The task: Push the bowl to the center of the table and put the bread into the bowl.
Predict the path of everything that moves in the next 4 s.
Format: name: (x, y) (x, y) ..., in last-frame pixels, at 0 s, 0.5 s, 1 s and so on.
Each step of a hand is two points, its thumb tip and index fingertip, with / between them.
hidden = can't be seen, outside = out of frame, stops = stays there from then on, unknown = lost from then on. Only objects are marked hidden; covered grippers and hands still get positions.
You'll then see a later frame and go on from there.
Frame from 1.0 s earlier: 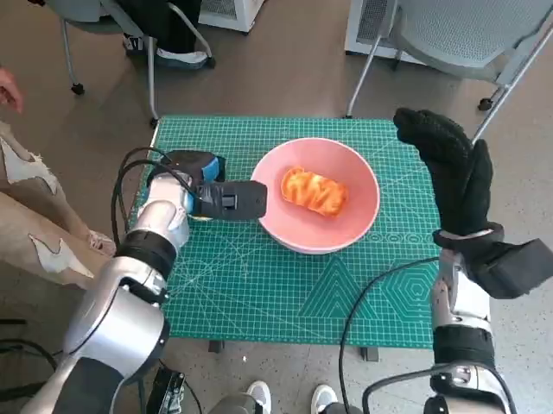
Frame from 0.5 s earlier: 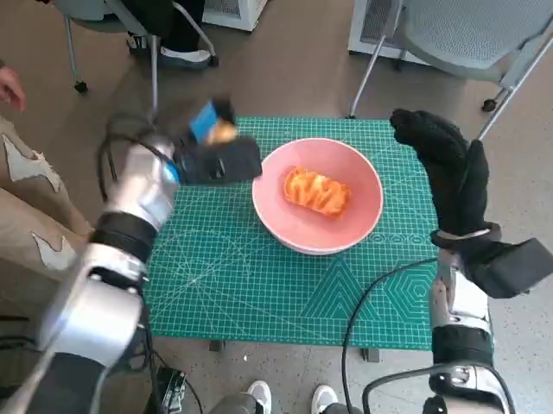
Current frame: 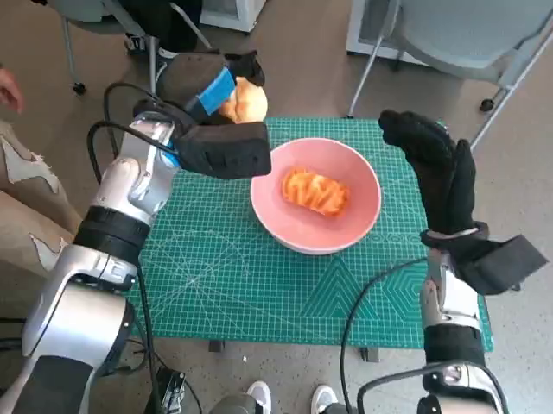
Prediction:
round bread bun: (242, 102) (267, 119) (295, 143) (320, 169) (317, 182) (316, 224) (300, 219) stops
left robot hand: (228, 122)/(260, 80) (251, 138)/(284, 96) (279, 160)/(314, 121) (304, 183)/(341, 149) (299, 186)/(341, 152) (295, 193)/(350, 145) (292, 195)/(344, 129) (274, 193)/(304, 108) (255, 190)/(265, 86)
right robot hand: (463, 141)/(384, 116) (460, 139)/(380, 116) (460, 141)/(380, 116) (463, 143)/(384, 116) (468, 143)/(388, 115) (468, 142)/(388, 115) (465, 141)/(385, 115) (458, 138)/(370, 104) (452, 135)/(356, 94)

